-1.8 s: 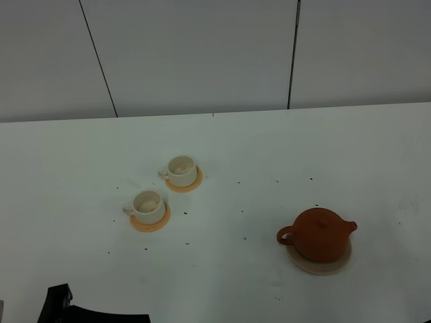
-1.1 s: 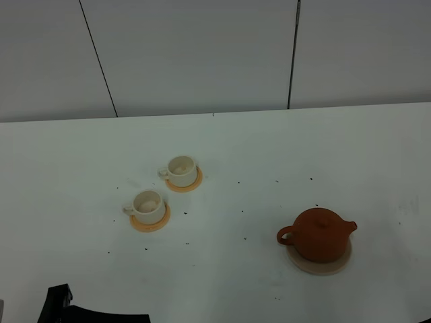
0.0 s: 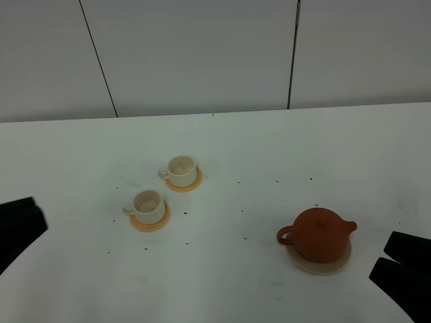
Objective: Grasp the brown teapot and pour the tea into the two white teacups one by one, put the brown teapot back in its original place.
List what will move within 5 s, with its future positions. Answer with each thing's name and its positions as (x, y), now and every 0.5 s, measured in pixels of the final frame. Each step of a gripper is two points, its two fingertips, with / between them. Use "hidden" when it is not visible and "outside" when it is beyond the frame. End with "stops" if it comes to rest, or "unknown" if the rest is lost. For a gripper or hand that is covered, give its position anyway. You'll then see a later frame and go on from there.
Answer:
right gripper: (374, 269)/(389, 242) (372, 273)/(386, 247) (370, 278)/(384, 252) (366, 288)/(380, 261) (362, 246)/(379, 228) (372, 201)/(388, 193) (396, 184)/(407, 180) outside outside (276, 219)/(280, 203) (275, 225)/(279, 209)

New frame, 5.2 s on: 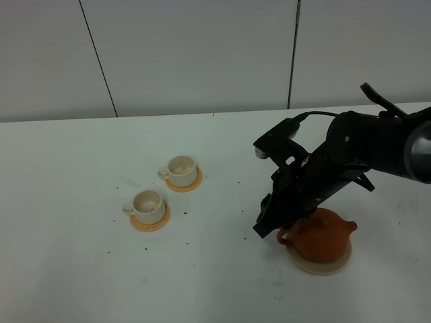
right gripper: (273, 229)/(278, 213) (272, 235)/(277, 219) (272, 240)/(277, 223) (272, 240)/(277, 224) (271, 245)/(277, 229) (271, 253)/(278, 235) (273, 257)/(282, 239) (277, 259)/(286, 241) (272, 255)/(282, 237) (270, 262)/(280, 244) (279, 272)/(291, 254)

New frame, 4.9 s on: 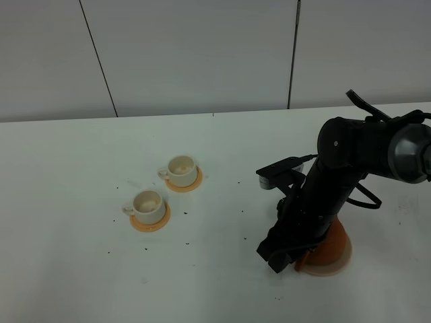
right gripper: (277, 271)/(290, 253) (283, 277)/(296, 260) (279, 278)/(294, 260) (272, 269)/(284, 251) (285, 273)/(299, 256) (295, 280)/(309, 263) (304, 285)/(319, 269) (308, 271)/(324, 256) (306, 237)/(323, 224) (323, 234)/(344, 230) (317, 236)/(340, 239)

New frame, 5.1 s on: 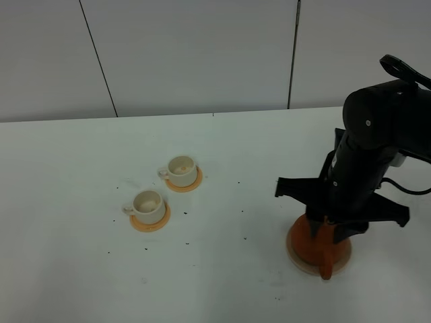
right gripper: (313, 236)/(336, 241) (320, 245)/(344, 250) (319, 254)/(343, 260) (312, 261)/(335, 268) (314, 264)/(337, 269) (314, 270)/(337, 276) (314, 266)/(337, 274) (312, 258)/(335, 265) (311, 254)/(335, 260) (317, 259)/(340, 263) (315, 264)/(339, 267)

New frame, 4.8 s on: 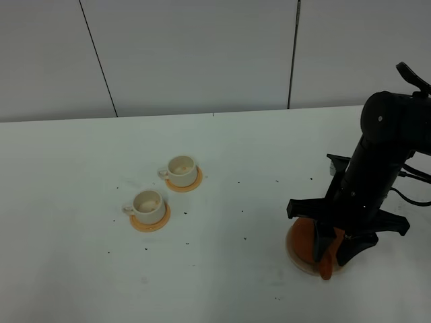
right gripper: (317, 260)/(340, 264) (313, 267)/(337, 270) (312, 267)/(337, 271) (311, 268)/(336, 271) (310, 268)/(335, 271) (312, 269)/(334, 272) (311, 274)/(330, 277) (312, 275)/(328, 278) (314, 275)/(326, 277) (319, 272)/(329, 274) (324, 269)/(334, 270)

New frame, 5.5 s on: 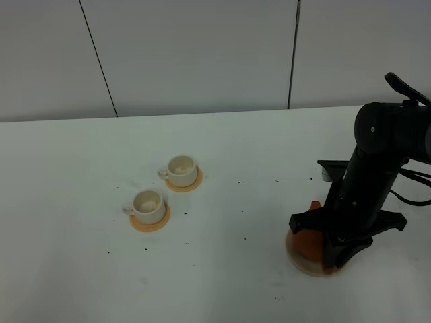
brown teapot: (321, 236) (320, 239) (320, 241) (320, 241) (319, 240) (319, 240) (319, 238) (319, 236) (319, 234) (318, 231) (316, 228)
right gripper: (329, 266)/(339, 267) (327, 266)/(344, 266) (326, 266)/(347, 265) (325, 264)/(346, 264) (325, 265)/(342, 265) (325, 267)/(337, 268) (325, 266)/(336, 267) (326, 263)/(337, 264) (327, 260)/(338, 260) (326, 256)/(337, 257) (326, 253)/(337, 253)

